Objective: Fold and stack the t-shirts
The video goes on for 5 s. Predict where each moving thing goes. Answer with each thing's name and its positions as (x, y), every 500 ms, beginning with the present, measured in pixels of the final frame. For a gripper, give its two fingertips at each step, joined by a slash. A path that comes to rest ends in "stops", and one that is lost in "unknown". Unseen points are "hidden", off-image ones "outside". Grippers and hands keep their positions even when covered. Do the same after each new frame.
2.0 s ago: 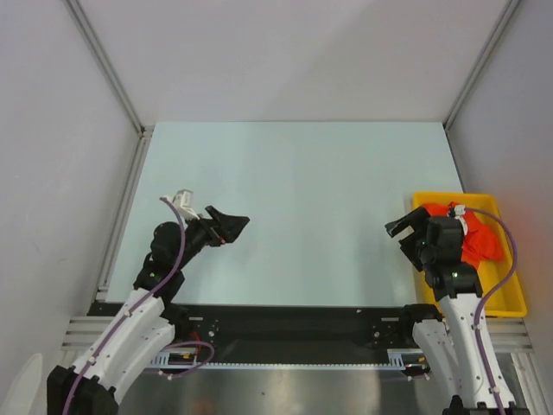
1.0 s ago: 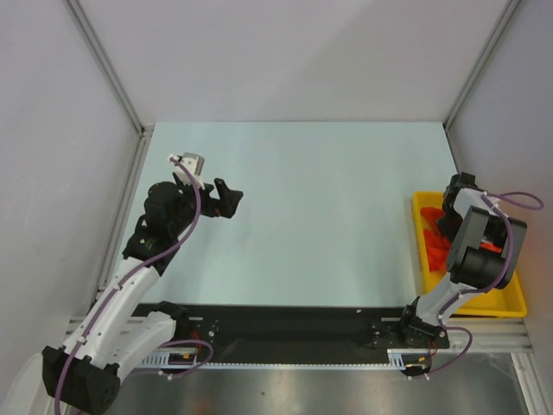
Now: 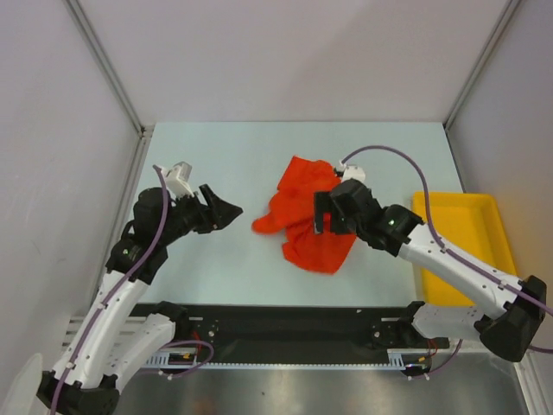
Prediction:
orange t-shirt: (310, 216) (307, 218) (307, 218) (305, 215) (297, 215) (286, 226) (293, 224) stops
robot's left gripper: (226, 212)/(241, 208) (261, 227)/(278, 226) (258, 215)/(272, 214) (267, 215)/(267, 215) (229, 160)/(229, 160) (203, 181)/(203, 181) (209, 158)/(235, 159) (195, 242)/(207, 236) (196, 271)/(200, 266) (197, 270)/(202, 262) (200, 263)/(200, 262)
robot's right gripper: (315, 220)/(346, 217) (352, 228)/(371, 239) (346, 238)/(358, 245) (348, 235)/(348, 236) (369, 197)/(369, 197) (386, 208)/(386, 208) (368, 194)/(384, 199) (356, 257)/(372, 263) (356, 259)/(370, 268) (358, 256)/(371, 266) (358, 261)/(372, 271)

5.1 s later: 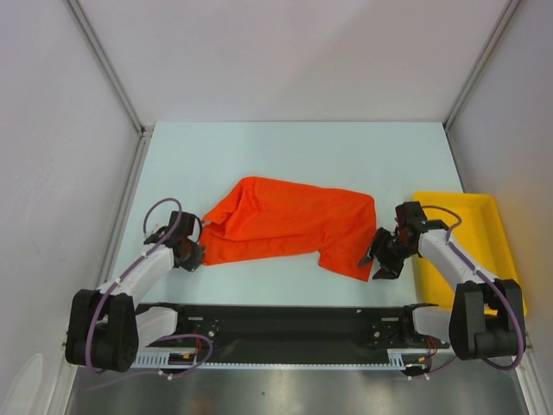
orange t-shirt: (295, 223) (295, 223) (295, 223) (313, 201) (331, 191) (306, 223) (284, 235) (288, 227) (288, 231) (288, 238) (288, 239)
robot's left gripper: (200, 261)/(200, 261) (200, 259)/(200, 259) (201, 256)/(201, 256) (186, 188)/(186, 188) (138, 169)/(138, 169) (144, 138)/(144, 138) (204, 145)/(204, 145) (209, 154)/(209, 154) (207, 171)/(207, 171) (203, 185)/(203, 185) (202, 191)/(202, 191)
robot's right gripper: (359, 265)/(373, 276) (364, 277)/(371, 283) (365, 277)/(365, 277) (392, 162)/(392, 162) (456, 151)/(456, 151) (434, 112)/(434, 112) (374, 133)/(374, 133) (359, 151)/(359, 151) (361, 173)/(361, 173) (364, 203)/(364, 203) (363, 220)/(363, 220)

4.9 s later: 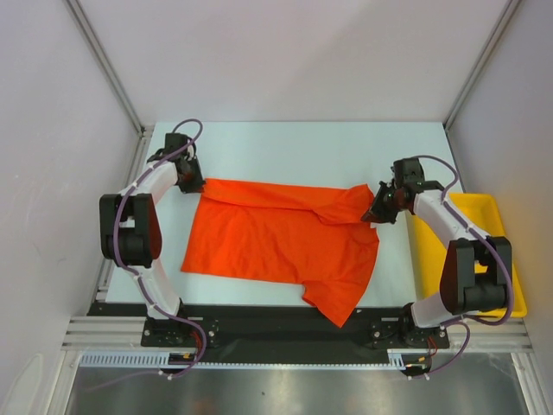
robot's left gripper: (202, 190)/(202, 190) (202, 194)/(202, 194) (202, 198)/(202, 198) (186, 195)/(201, 190) (215, 181)/(219, 179) (213, 183)/(216, 182) stops
robot's right gripper: (363, 219)/(363, 219) (363, 229)/(363, 229) (364, 230)/(364, 230) (365, 220)/(380, 227) (360, 196)/(366, 199) (368, 201)/(368, 201) (360, 217)/(368, 222) (352, 236)/(358, 242) (355, 241)/(360, 246) (356, 245)/(356, 245) (356, 248)/(356, 248)

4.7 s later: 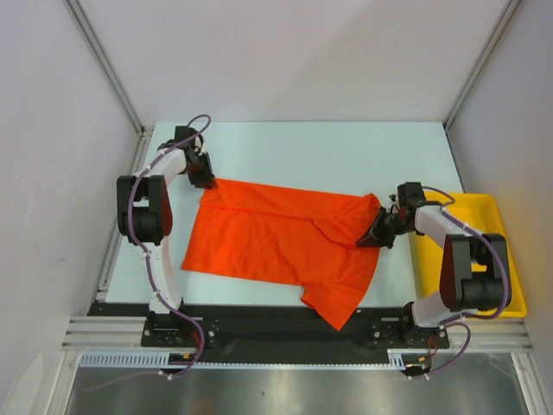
robot's left gripper: (213, 187)/(216, 186) (213, 187)/(216, 186) (213, 187)/(216, 186) (213, 186)/(216, 185) (213, 186)/(216, 185) (213, 186)/(216, 185) (213, 188)/(216, 187) (217, 180)/(226, 178) (258, 214)/(264, 213) (256, 210)/(261, 210) (262, 211)/(271, 211)
robot's right gripper: (357, 244)/(357, 244) (355, 249)/(355, 249) (375, 202)/(385, 214) (380, 188)/(385, 198) (374, 199)/(377, 207) (373, 198)/(373, 198) (372, 196)/(373, 196) (362, 187)/(377, 191) (324, 231)/(332, 227) (332, 238)/(343, 230) (345, 190)/(362, 187)

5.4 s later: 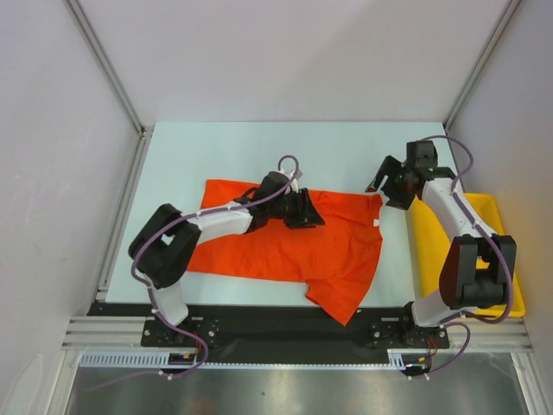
robot's left gripper: (315, 223)/(324, 221) (333, 187)/(343, 189) (322, 195)/(332, 198) (320, 195)/(330, 197) (323, 196)/(330, 198) (328, 197)/(328, 197) (316, 217)/(316, 217) (311, 228)/(316, 229) (241, 188)/(253, 186) (217, 197)/(226, 193) (209, 201)/(218, 196)
robot's right gripper: (366, 191)/(385, 203) (355, 194)/(369, 201) (357, 196)/(368, 200) (357, 192)/(366, 194) (357, 193)/(366, 196) (362, 197)/(362, 197) (356, 225)/(356, 225) (356, 235)/(363, 237) (363, 215)/(377, 222) (363, 196)/(375, 204) (374, 200)/(374, 200)

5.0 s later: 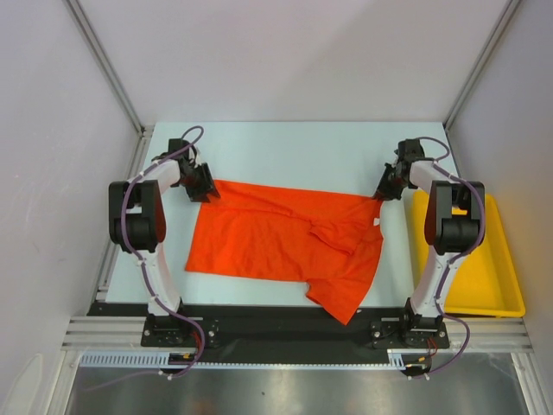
orange t-shirt: (291, 239) (294, 236) (295, 236) (296, 237) (296, 237) (296, 237) (293, 231) (291, 222) stops
robot's left gripper: (209, 201)/(218, 197) (206, 202)/(218, 197) (206, 192)/(218, 187) (216, 199)/(227, 195) (207, 191)/(223, 186) (210, 183)/(223, 180) (215, 181)/(215, 181) (198, 173)/(211, 168) (176, 186)/(190, 178) (193, 242)/(201, 233) (191, 257)/(197, 247)
robot's right gripper: (375, 199)/(375, 199) (371, 192)/(379, 195) (371, 196)/(380, 200) (377, 208)/(380, 209) (370, 196)/(388, 202) (372, 196)/(386, 201) (378, 199)/(380, 200) (358, 173)/(370, 177) (367, 187)/(388, 192) (358, 266)/(369, 271) (355, 274)/(366, 281)

